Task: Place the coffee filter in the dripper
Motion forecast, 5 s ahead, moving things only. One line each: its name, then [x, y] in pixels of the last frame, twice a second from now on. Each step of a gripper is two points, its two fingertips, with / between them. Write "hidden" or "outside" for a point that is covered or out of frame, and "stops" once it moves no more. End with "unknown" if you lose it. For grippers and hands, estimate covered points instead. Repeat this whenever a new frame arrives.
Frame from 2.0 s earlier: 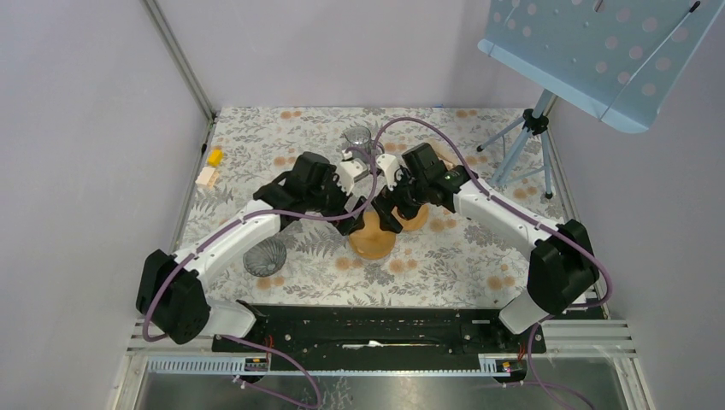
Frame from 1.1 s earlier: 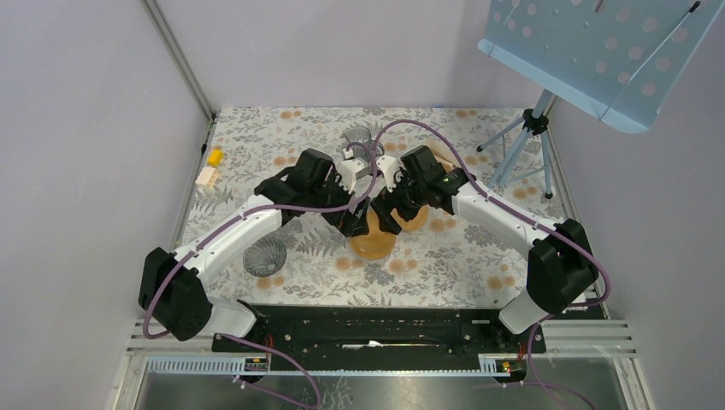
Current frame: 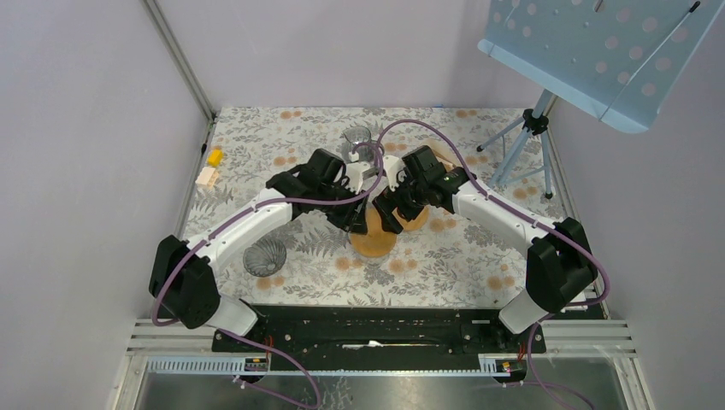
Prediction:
robot's left gripper: [360, 227]/[367, 232] [360, 228]/[362, 229] [356, 225]/[364, 230] [347, 217]/[365, 226] [345, 216]/[364, 225] [342, 214]/[364, 224] [341, 209]/[365, 222] [333, 199]/[357, 211] [308, 155]/[334, 160] [326, 135]/[348, 133] [335, 132]/[352, 129]
robot's right gripper: [384, 228]/[401, 207] [381, 229]/[398, 207] [381, 228]/[398, 207] [382, 231]/[397, 209] [381, 230]/[396, 207] [381, 229]/[395, 205] [381, 228]/[394, 203] [383, 221]/[395, 194] [392, 197]/[408, 172] [403, 193]/[421, 171] [410, 196]/[429, 175]

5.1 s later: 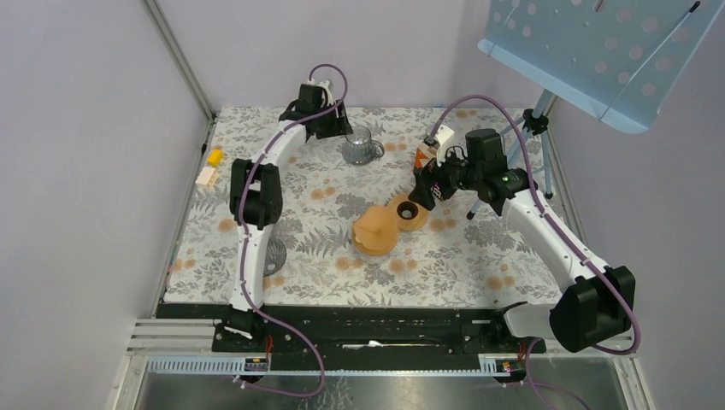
glass carafe: [360, 146] [358, 146] [342, 169] [325, 192] [312, 210] [313, 205] stops
wooden ring holder: [408, 212] [408, 212] [408, 212] [408, 212] [408, 212] [408, 212] [408, 212] [409, 213] [401, 190] [348, 182] [327, 182]
robot's left gripper: [336, 134]/[351, 131] [338, 138]/[350, 137] [325, 150]/[330, 150] [305, 187]/[310, 188] [299, 200]/[304, 201] [296, 193]/[309, 195] [286, 171]/[313, 176] [280, 161]/[310, 167] [262, 154]/[294, 159] [222, 166]/[254, 160] [212, 179]/[243, 171]
robot's right gripper: [410, 196]/[429, 176] [410, 200]/[430, 179] [411, 201]/[431, 180] [414, 202]/[433, 181] [416, 205]/[436, 185] [410, 206]/[429, 188] [411, 212]/[426, 194] [412, 209]/[419, 200] [403, 185]/[411, 175] [345, 165]/[351, 153] [324, 187]/[330, 175]

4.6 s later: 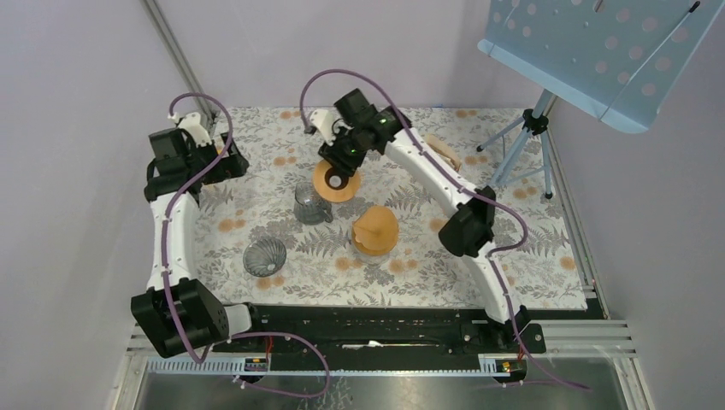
wooden ring holder: [336, 180] [325, 183] [318, 184] [319, 177] [318, 172] [316, 172] [315, 176] [307, 184] [310, 189] [310, 189] [318, 189]
robot's left gripper: [217, 169]/[248, 162] [217, 181]/[247, 173] [265, 181]/[290, 179] [283, 179]/[309, 173] [287, 174]/[316, 168] [296, 170]/[311, 169] [298, 172]/[311, 172] [290, 182]/[301, 181] [295, 189]/[308, 186] [290, 190]/[308, 185] [296, 196]/[314, 190]
robot's right gripper: [338, 174]/[344, 161] [323, 185]/[328, 172] [321, 177]/[329, 166] [324, 171]/[334, 162] [323, 166]/[334, 157] [321, 167]/[333, 159] [320, 172]/[335, 163] [317, 166]/[337, 154] [335, 178]/[355, 167] [337, 177]/[357, 165] [347, 174]/[367, 162]

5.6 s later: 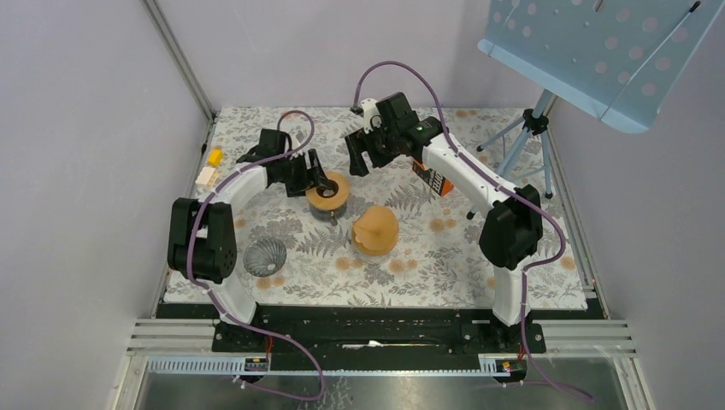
ribbed glass dripper: [265, 257] [265, 257] [265, 257] [265, 257] [267, 257] [276, 240] [292, 203] [322, 169] [326, 169] [326, 173] [327, 176]
robot's left gripper: [314, 193]/[331, 186] [301, 175]/[325, 171] [243, 202]/[270, 213] [249, 240]/[263, 247] [256, 248]/[262, 250] [262, 241]/[264, 242] [275, 191]/[276, 191] [309, 165]/[310, 165] [314, 165]/[315, 165] [314, 174]/[315, 173] [314, 176]/[315, 176]
robot's right gripper: [352, 172]/[372, 160] [362, 169]/[383, 156] [381, 189]/[399, 169] [388, 203]/[404, 183] [390, 203]/[406, 183] [384, 182]/[402, 161] [367, 156]/[385, 139] [350, 144]/[369, 131] [343, 161]/[357, 151] [340, 173]/[350, 166] [339, 174]/[345, 170]

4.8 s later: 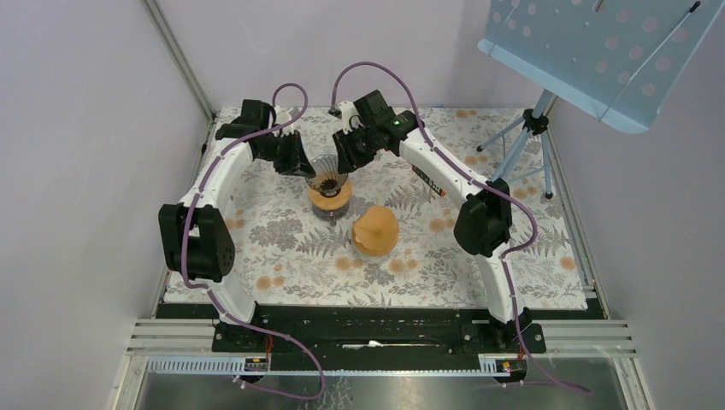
robot's left gripper: [314, 174]/[315, 174] [314, 178]/[315, 178] [313, 179]/[314, 179] [313, 180]/[314, 180] [314, 180]/[315, 179] [314, 178]/[315, 177] [312, 172]/[315, 172] [306, 161]/[316, 159] [289, 147]/[307, 145] [279, 149]/[301, 151] [278, 149]/[301, 152]
robot's right gripper: [339, 172]/[346, 168] [338, 177]/[342, 174] [337, 177]/[341, 174] [337, 176]/[340, 174] [337, 176]/[339, 174] [337, 177]/[341, 174] [338, 178]/[346, 172] [342, 174]/[357, 164] [404, 128]/[421, 119] [443, 152]/[454, 145] [442, 160]/[450, 155]

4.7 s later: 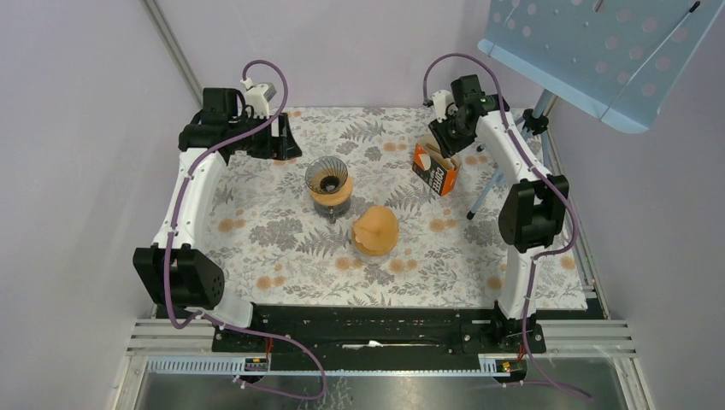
folded brown paper filter: [438, 160] [438, 160] [438, 160] [439, 156] [442, 153] [441, 160] [441, 161] [439, 162] [436, 157] [434, 149] [432, 136]
robot's right gripper: [444, 157]/[452, 151] [441, 164]/[450, 158] [446, 162]/[446, 162] [449, 150]/[449, 150] [453, 151]/[454, 151] [447, 164]/[451, 161] [448, 164]/[455, 159] [447, 177]/[453, 173] [447, 165]/[447, 165] [445, 154]/[445, 154] [450, 143]/[450, 143]

